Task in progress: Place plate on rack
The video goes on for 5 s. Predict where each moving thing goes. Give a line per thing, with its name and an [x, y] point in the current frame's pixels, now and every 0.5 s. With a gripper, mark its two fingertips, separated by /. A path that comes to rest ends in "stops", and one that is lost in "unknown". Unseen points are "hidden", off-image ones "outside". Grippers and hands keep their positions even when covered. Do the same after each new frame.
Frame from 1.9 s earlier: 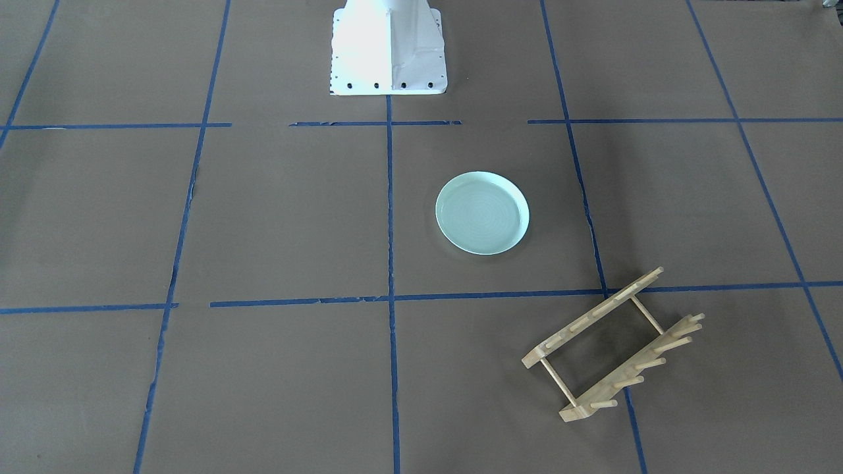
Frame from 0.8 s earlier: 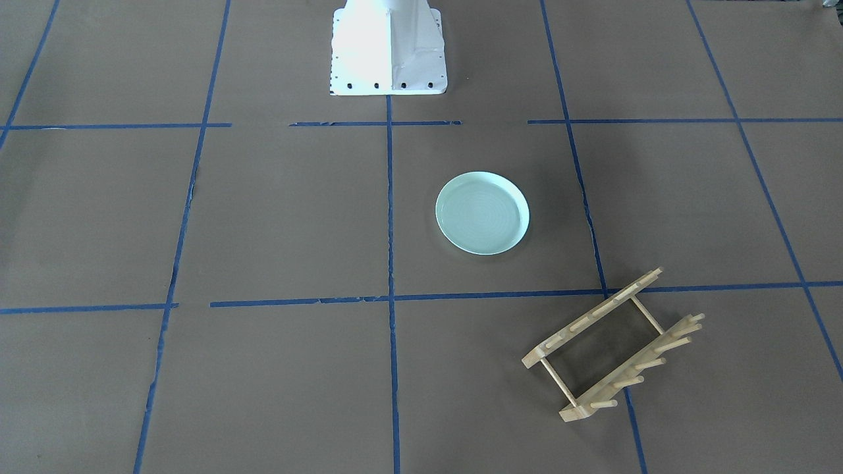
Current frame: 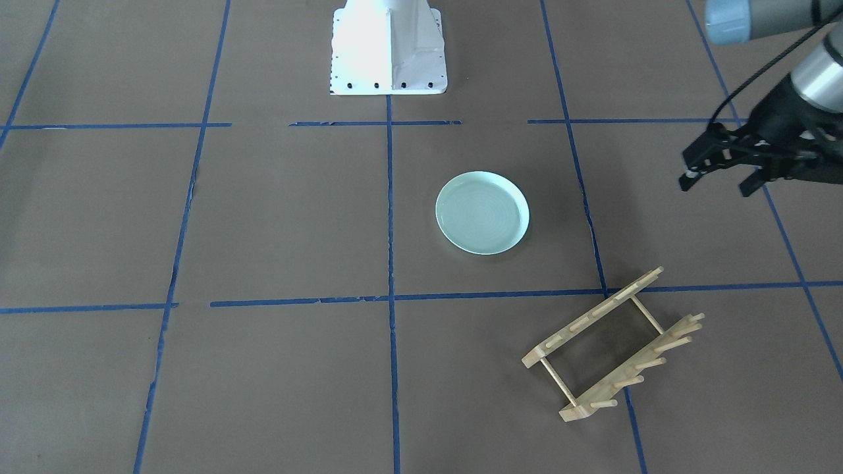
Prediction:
pale green plate: [482, 213] [482, 213] [482, 213] [482, 213] [482, 213] [482, 213] [482, 213] [482, 213] [481, 207] [499, 196] [529, 183]
robot's left gripper: [703, 192]/[646, 186] [569, 178]/[514, 179] [490, 188]/[441, 194] [467, 205]/[423, 212] [463, 207]/[422, 213] [459, 209]/[423, 214] [456, 210]/[424, 214] [447, 211]/[429, 213] [439, 211]/[436, 211] [449, 192]/[447, 193] [503, 181]/[501, 182]

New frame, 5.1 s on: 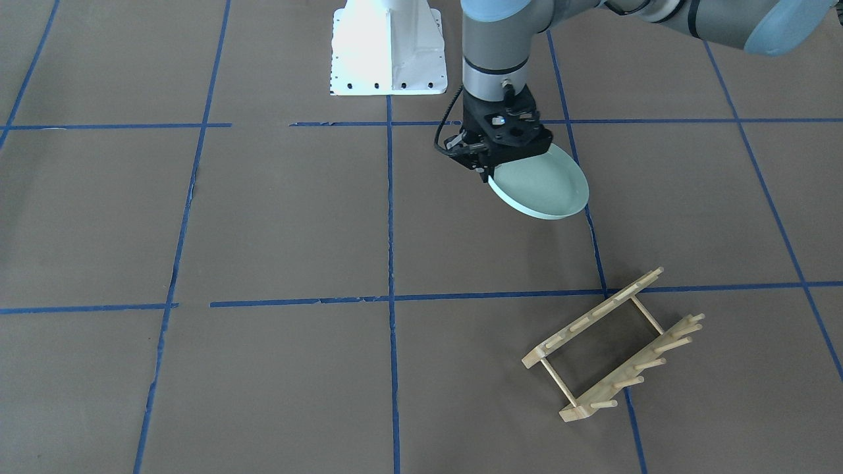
pale green plate: [537, 179] [617, 180] [687, 181] [666, 189] [659, 226] [664, 269] [670, 312] [676, 355] [659, 356] [642, 356] [635, 356]
robot's left gripper: [528, 186]/[526, 186] [611, 178]/[609, 178] [640, 153]/[638, 153] [645, 152]/[644, 151] [650, 185]/[649, 184] [653, 228]/[653, 227] [675, 282]/[674, 282] [674, 325]/[673, 324] [651, 327]/[650, 327] [637, 330]/[637, 329] [623, 330]/[623, 329]

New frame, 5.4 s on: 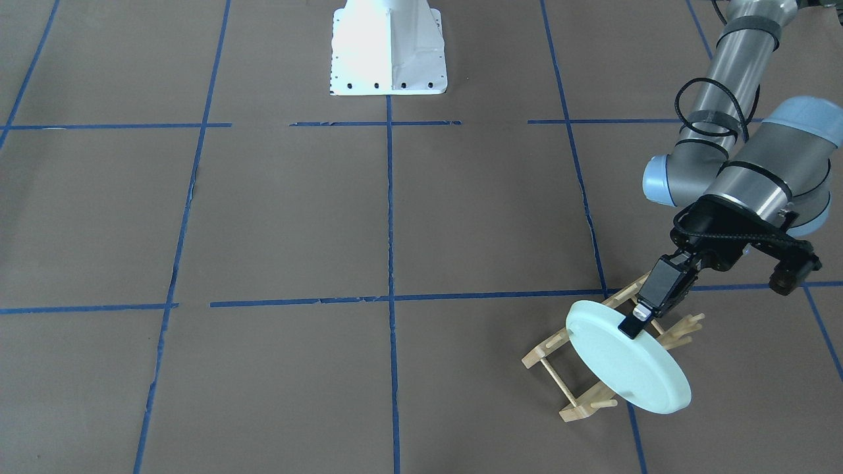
pale green plate: [628, 357] [616, 359] [603, 360] stops
robot's left gripper: [623, 337]/[622, 336] [620, 339]/[617, 337] [633, 336]/[622, 325] [675, 330]/[648, 315] [794, 289]/[747, 274] outside/[815, 237] outside outside outside outside outside

